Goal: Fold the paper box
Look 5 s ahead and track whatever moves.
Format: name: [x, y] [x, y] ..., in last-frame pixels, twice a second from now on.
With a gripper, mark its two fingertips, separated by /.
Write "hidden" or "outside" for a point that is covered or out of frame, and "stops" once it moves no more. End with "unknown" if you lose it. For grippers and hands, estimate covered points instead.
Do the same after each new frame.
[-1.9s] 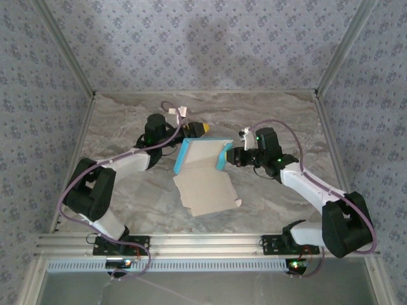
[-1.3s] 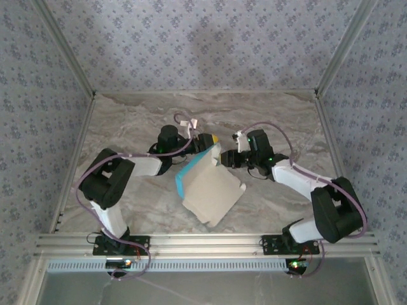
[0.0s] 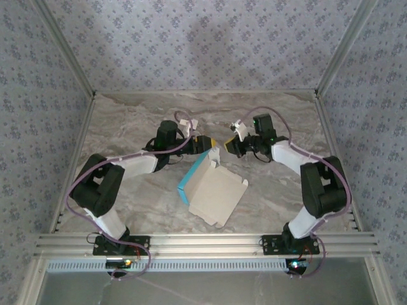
blue and cream paper box: [212, 189] [212, 193] [212, 194] [211, 195] [210, 196] [209, 198] [207, 200] [205, 200] [206, 197] [208, 191] [209, 187]
robot's left gripper: [209, 144]/[215, 143] [204, 148]/[213, 148] [197, 159]/[206, 161] [198, 170]/[206, 173] [197, 172]/[203, 174] [197, 172]/[202, 175] [197, 172]/[202, 176] [196, 172]/[201, 176] [191, 171]/[196, 174] [188, 170]/[193, 173] [186, 170]/[193, 172]
robot's right gripper: [224, 146]/[225, 145] [220, 160]/[221, 159] [221, 158]/[222, 157] [218, 159]/[219, 158] [214, 167]/[215, 165] [212, 170]/[214, 166] [210, 173]/[212, 169] [208, 170]/[209, 166] [203, 168]/[206, 163] [204, 162]/[205, 162] [206, 158]/[206, 158]

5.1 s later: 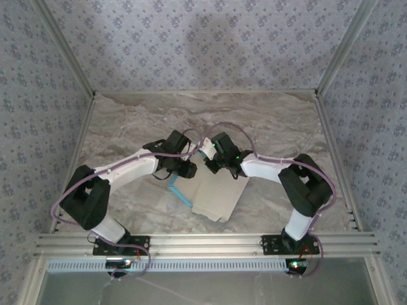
blue and cream paper box: [209, 187] [210, 189] [211, 192] [212, 191] [213, 189] [214, 187] [212, 184] [212, 184] [212, 182] [213, 170] [220, 163]
robot's left gripper: [186, 169]/[194, 172] [184, 141]/[194, 144] [188, 153]/[196, 153] [193, 154]/[200, 154] [193, 154]/[200, 153] [180, 158]/[188, 155] [163, 136]/[176, 135] [165, 157]/[184, 155] [179, 182]/[191, 180] [189, 185]/[200, 183] [197, 181]/[209, 178]
robot's right gripper: [206, 158]/[207, 158] [209, 161]/[209, 160] [207, 162]/[207, 162] [208, 162]/[208, 162] [209, 159]/[210, 159] [202, 159]/[211, 147] [225, 123]/[236, 116] [262, 142]/[263, 143] [242, 176]/[242, 176] [211, 151]/[211, 151] [221, 141]/[227, 143]

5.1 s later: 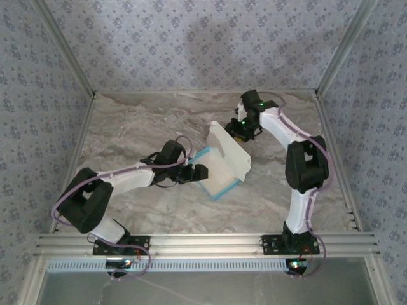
blue and cream paper box: [221, 162] [221, 162] [219, 164] [216, 166] [214, 168] [214, 167] [214, 166] [214, 166] [214, 167] [214, 165] [215, 163]
robot's left gripper: [197, 179]/[208, 176] [185, 177]/[196, 174] [181, 175]/[192, 170] [160, 144]/[178, 145] [159, 127]/[177, 137] [174, 128]/[183, 140] [178, 137]/[187, 149] [184, 143]/[191, 152] [187, 143]/[190, 146] [189, 142]/[189, 143] [191, 142]/[191, 142]
robot's right gripper: [226, 137]/[233, 140] [230, 136]/[245, 135] [220, 151]/[228, 145] [219, 155]/[222, 150] [216, 150]/[218, 138] [238, 146]/[246, 137] [240, 157]/[251, 150] [242, 153]/[251, 149] [237, 152]/[241, 150] [237, 151]/[239, 150] [237, 146]/[241, 145]

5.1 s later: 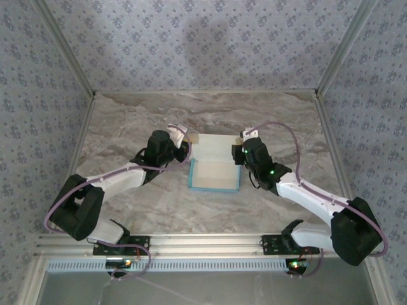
robot's left gripper: [190, 141]/[191, 142] [189, 144]/[195, 149] [188, 147]/[194, 155] [190, 151]/[194, 155] [192, 151]/[192, 151] [191, 148]/[195, 150] [192, 148]/[193, 148] stops
robot's right gripper: [235, 146]/[240, 145] [237, 147]/[247, 143] [241, 152]/[251, 148] [242, 153]/[247, 151] [241, 153]/[241, 153] [243, 151]/[243, 151] stops

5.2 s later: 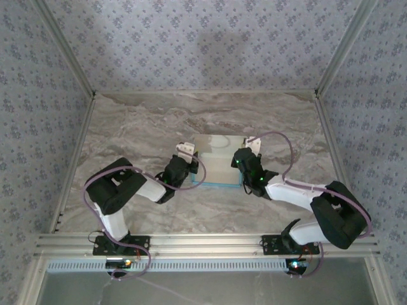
blue and cream paper box: [218, 161] [218, 164] [219, 167] [222, 170] [223, 172] [224, 174] [225, 174] [225, 174] [225, 174] [225, 171] [224, 169]
robot's left gripper: [195, 149]/[195, 149] [195, 151]/[195, 151] [196, 153]/[196, 153] [198, 155]/[198, 155] [199, 156]/[199, 156] [199, 160]/[199, 160] [200, 160]/[200, 160] [200, 160]/[200, 160] [200, 160]/[200, 160] [200, 161]/[200, 161] [197, 167]/[201, 170]
robot's right gripper: [242, 150]/[242, 150] [241, 155]/[242, 155] [242, 159]/[242, 159] [241, 161]/[246, 162] [245, 161]/[245, 161] [242, 167]/[248, 168] [236, 167]/[250, 168] [246, 173]/[257, 173] [246, 152]/[255, 155] [235, 159]/[240, 162] [237, 162]/[241, 165]

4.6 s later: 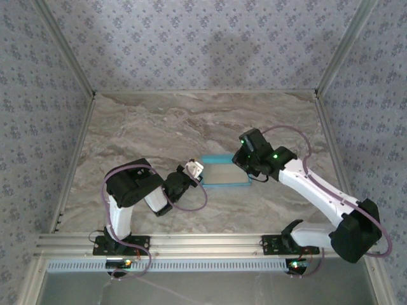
blue and cream paper box: [226, 170] [223, 168] [220, 166] stops
robot's left gripper: [200, 161]/[200, 161] [198, 169]/[201, 173] [197, 174]/[201, 178] [185, 171]/[188, 173] [172, 164]/[180, 164] [172, 165]/[181, 163] [182, 164]/[193, 172] [165, 155]/[178, 160] [173, 152]/[184, 153] [181, 158]/[187, 156] [188, 160]/[192, 158]
robot's right gripper: [236, 160]/[241, 163] [238, 162]/[242, 165] [237, 162]/[242, 166] [236, 164]/[241, 168] [232, 157]/[245, 162] [252, 142]/[266, 146] [239, 145]/[252, 138] [233, 169]/[232, 152] [225, 159]/[224, 151] [223, 154]/[223, 150] [220, 151]/[221, 149]

